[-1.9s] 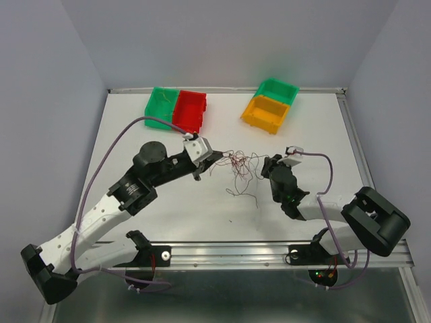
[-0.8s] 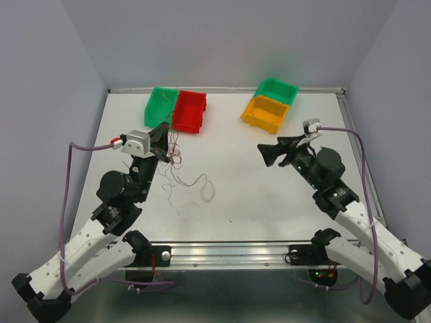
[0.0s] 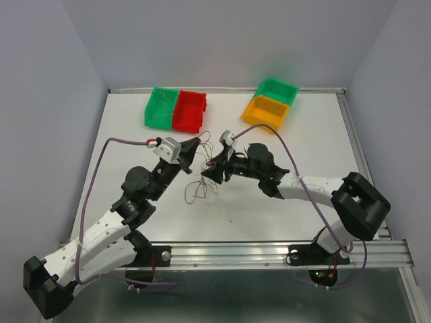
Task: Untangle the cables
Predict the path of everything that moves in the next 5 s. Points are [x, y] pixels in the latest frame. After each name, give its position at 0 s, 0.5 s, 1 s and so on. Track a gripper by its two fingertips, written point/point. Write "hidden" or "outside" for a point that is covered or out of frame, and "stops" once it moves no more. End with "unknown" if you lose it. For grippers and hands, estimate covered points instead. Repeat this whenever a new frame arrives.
thin red cable: [205, 168] [211, 152] [196, 155] [182, 165] [187, 163] [180, 166] [199, 151] [237, 138] [303, 141] [267, 140] [241, 117]
thin black cable: [201, 180] [210, 161] [199, 163] [180, 178] [181, 179] [176, 180] [195, 168] [219, 143] [162, 172] [181, 176] [191, 176]
thin red cable: [205, 160] [204, 148] [187, 149] [176, 156] [183, 157] [178, 160] [189, 145] [189, 134] [143, 148] [171, 154] [185, 157]
robot's left gripper: [198, 138]/[198, 138] [172, 129]/[172, 129] [158, 125]/[158, 125] [159, 125]/[159, 125] [169, 126]/[169, 126] [172, 127]/[172, 127] [148, 124]/[148, 124] [131, 121]/[131, 121] [135, 118]/[135, 118] [161, 117]/[161, 117] [169, 121]/[169, 121]
robot's right gripper: [201, 173]/[205, 165] [216, 144]/[217, 143] [237, 144]/[237, 144] [219, 157]/[233, 147] [197, 179]/[204, 166] [181, 178]/[181, 175] [207, 149]/[207, 149] [300, 140]/[300, 140] [314, 149]/[314, 149] [285, 148]/[285, 148] [253, 103]/[253, 103]

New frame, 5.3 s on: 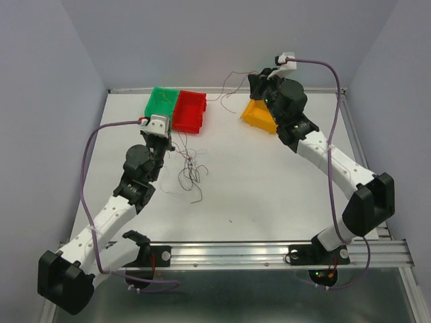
thin red cable: [231, 90] [249, 76] [250, 87] [253, 96] [258, 98] [264, 98] [265, 96] [242, 86] [238, 79] [246, 83] [257, 88]
robot's right gripper: [251, 73]/[251, 73] [272, 68]/[272, 68] [270, 86]/[270, 86] [278, 87]/[278, 87] [287, 89]/[287, 89] [299, 90]/[299, 90] [299, 89]/[299, 89] [260, 73]/[260, 73] [248, 62]/[248, 62] [271, 61]/[271, 61] [279, 64]/[279, 64]

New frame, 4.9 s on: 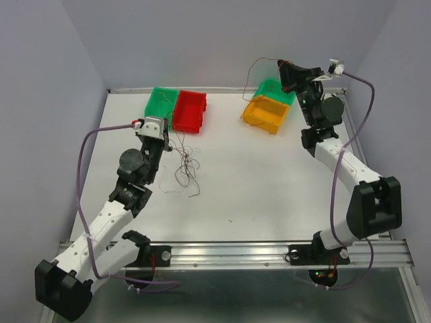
thin red cable: [255, 89] [266, 83] [259, 112] [259, 113] [265, 103] [272, 77] [269, 79] [261, 99] [264, 102] [262, 102] [255, 106]
robot's right gripper: [281, 59]/[281, 59] [287, 71]/[287, 71] [292, 96]/[292, 96] [300, 95]/[300, 95] [302, 88]/[302, 88] [294, 65]/[294, 65] [290, 74]/[290, 74] [287, 96]/[287, 96] [291, 111]/[291, 111] [288, 100]/[288, 100] [269, 95]/[269, 95]

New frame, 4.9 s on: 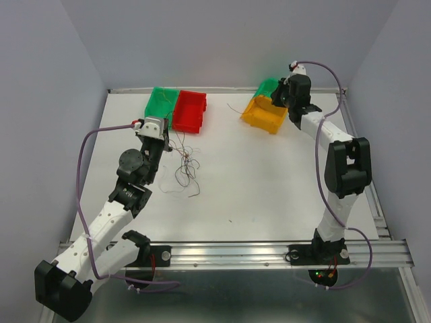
thin red cable: [255, 106] [256, 109] [257, 110] [264, 112] [266, 113] [265, 113] [265, 114] [266, 114] [265, 114] [265, 115] [266, 129]
yellow bin: [265, 114] [265, 114] [265, 114] [265, 114] [265, 114] [265, 114] [265, 114] [265, 114] [265, 114] [265, 115] [263, 128]
green bin: [277, 93] [277, 93] [277, 93] [277, 93] [277, 93] [277, 93] [277, 93] [277, 93] [277, 93] [276, 94] [265, 104]
robot's right gripper: [271, 95]/[271, 95] [274, 101]/[274, 101] [272, 99]/[272, 99] [293, 108]/[293, 108] [296, 107]/[296, 107] [283, 110]/[284, 111] [280, 106]/[291, 109] [275, 102]/[293, 106] [277, 111]/[295, 117] [278, 118]/[286, 120] [284, 131]/[285, 131]

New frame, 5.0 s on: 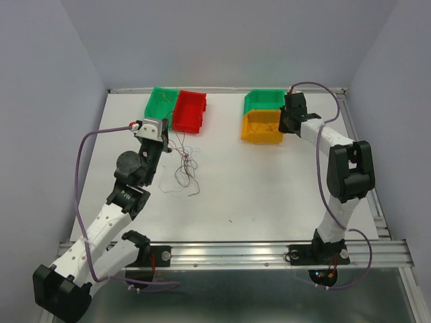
thin red cable: [265, 127] [269, 150] [270, 157] [272, 159] [271, 158] [269, 156] stops
thin red cable: [183, 152] [184, 152] [185, 152] [185, 152] [185, 152] [185, 152] [186, 152] [187, 153] [193, 157] [198, 160] [199, 161]
yellow bin: [263, 127] [267, 149] [268, 153] stops
green bin: [265, 102] [267, 124] [268, 127] stops
robot's left gripper: [167, 119]/[167, 119] [168, 119]/[168, 119] [168, 120]/[168, 120] [169, 120]/[169, 120] [169, 120]/[169, 120] [170, 120]/[170, 120] [171, 121]/[171, 121] [173, 121]/[173, 121] [188, 128]/[188, 128] [194, 132]/[194, 132] [195, 133]/[195, 133]
robot's right gripper: [283, 128]/[285, 128] [288, 152]/[291, 152] [277, 153]/[299, 154] [280, 149]/[303, 151] [290, 153]/[308, 156] [295, 159]/[295, 159] [281, 159]/[281, 159] [271, 157]/[279, 157] [258, 137]/[275, 135] [216, 155]/[223, 143] [204, 155]/[207, 146]

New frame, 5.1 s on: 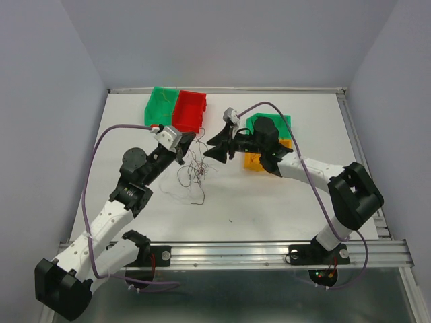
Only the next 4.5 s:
thin black cable: [195, 172] [195, 172] [209, 160] [214, 155] [224, 148] [230, 148] [216, 163] [192, 184] stops
thin red cable: [199, 161] [201, 162] [213, 151] [212, 143] [190, 141] [156, 144] [154, 151] [167, 159] [172, 161] [176, 163]
robot's left gripper: [195, 133]/[195, 133] [197, 135]/[197, 135] [195, 134]/[198, 136] [190, 131]/[190, 131] [125, 120]/[125, 120] [84, 132]/[84, 132] [113, 124]/[113, 124] [143, 128]/[143, 128] [158, 133]/[158, 133] [160, 134]/[160, 134]
robot's right gripper: [203, 155]/[205, 145] [203, 143]/[203, 143] [216, 129]/[216, 129] [228, 123]/[228, 123] [288, 120]/[288, 120] [328, 134]/[328, 134] [260, 134]/[260, 134] [225, 177]/[232, 161] [205, 176]/[206, 163] [194, 163]/[196, 154]

